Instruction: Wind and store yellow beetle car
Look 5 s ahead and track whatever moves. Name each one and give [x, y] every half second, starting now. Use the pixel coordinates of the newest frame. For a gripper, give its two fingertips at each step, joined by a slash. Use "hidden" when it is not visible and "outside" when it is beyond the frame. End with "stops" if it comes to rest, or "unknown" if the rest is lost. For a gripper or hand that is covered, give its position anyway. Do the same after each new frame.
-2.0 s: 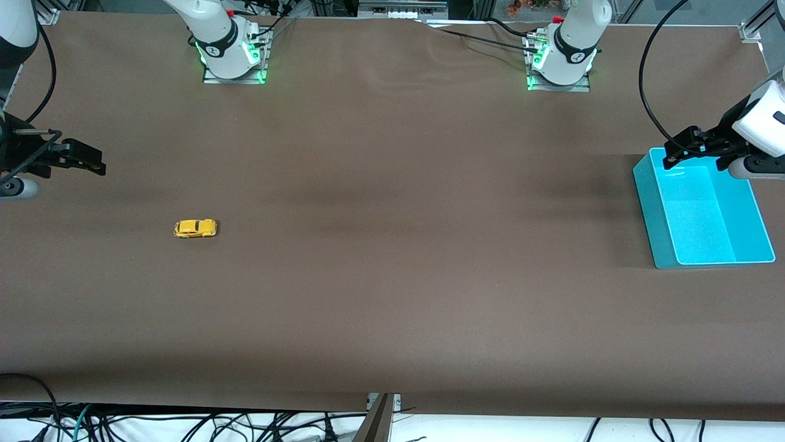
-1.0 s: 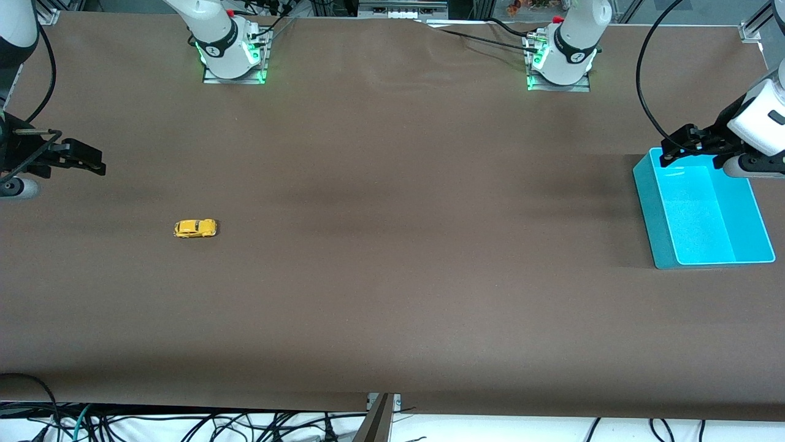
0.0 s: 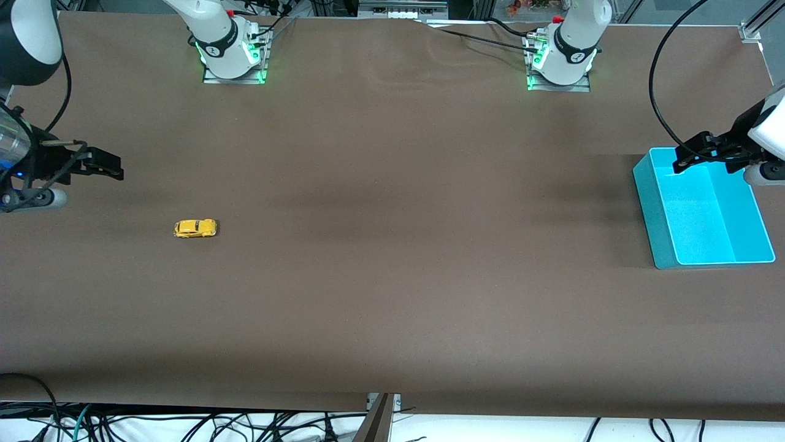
yellow beetle toy car: [196, 228] [196, 228] [196, 228] [196, 228] [196, 228] [196, 228] [194, 230] [191, 230] [169, 229] [146, 228] [152, 227]
robot's right gripper: [72, 180]/[120, 176] [91, 190]/[135, 177] [137, 222]/[162, 192] [171, 243]/[183, 210] [181, 246]/[188, 215] [186, 243]/[192, 214] [183, 236]/[185, 223] [180, 235]/[183, 223] [140, 233]/[144, 221] [120, 233]/[124, 221] [131, 242]/[140, 214]

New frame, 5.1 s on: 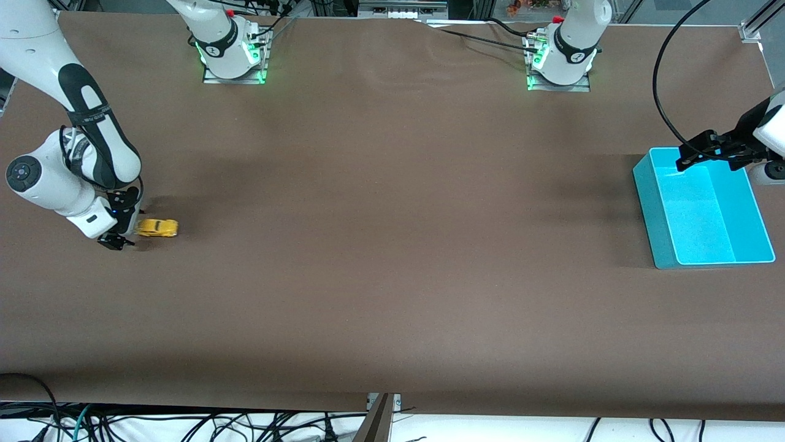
yellow beetle toy car: [157, 227] [291, 233] [474, 238] [601, 241] [624, 242] [624, 242] [624, 242] [624, 242] [631, 237] [642, 227] [694, 197]
robot's left gripper: [680, 166]/[729, 165] [680, 166]/[729, 165] [680, 166]/[729, 165] [680, 167]/[728, 166] [670, 170]/[717, 172] [658, 176]/[695, 196] [639, 212]/[655, 244] [631, 227]/[640, 259] [621, 230]/[628, 255] [640, 222]/[644, 238] [695, 185]/[697, 202]
robot's right gripper: [131, 243]/[139, 214] [131, 248]/[139, 218] [132, 251]/[141, 220] [123, 254]/[136, 223] [114, 252]/[137, 225] [114, 242]/[146, 221] [116, 221]/[156, 215] [84, 199]/[131, 194] [55, 200]/[106, 196] [38, 184]/[90, 182] [50, 175]/[101, 176]

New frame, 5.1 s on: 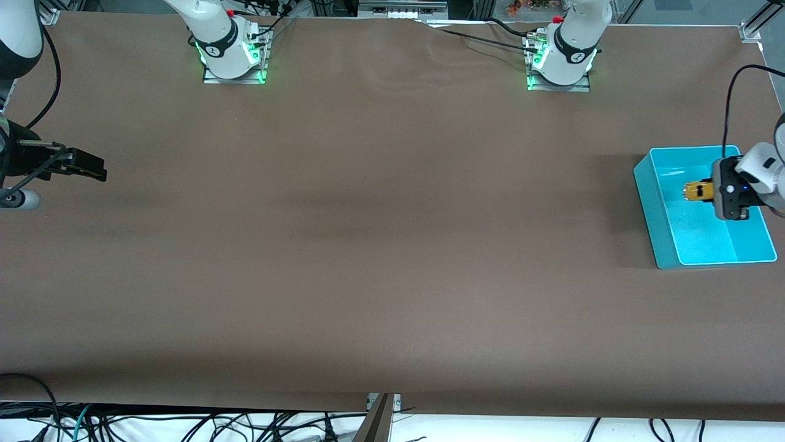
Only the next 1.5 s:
yellow beetle toy car: [705, 190] [695, 203] [685, 208] [684, 209]
robot's left gripper: [706, 183]/[708, 200] [697, 196]/[698, 212] [694, 191]/[695, 221] [713, 163]/[722, 201]

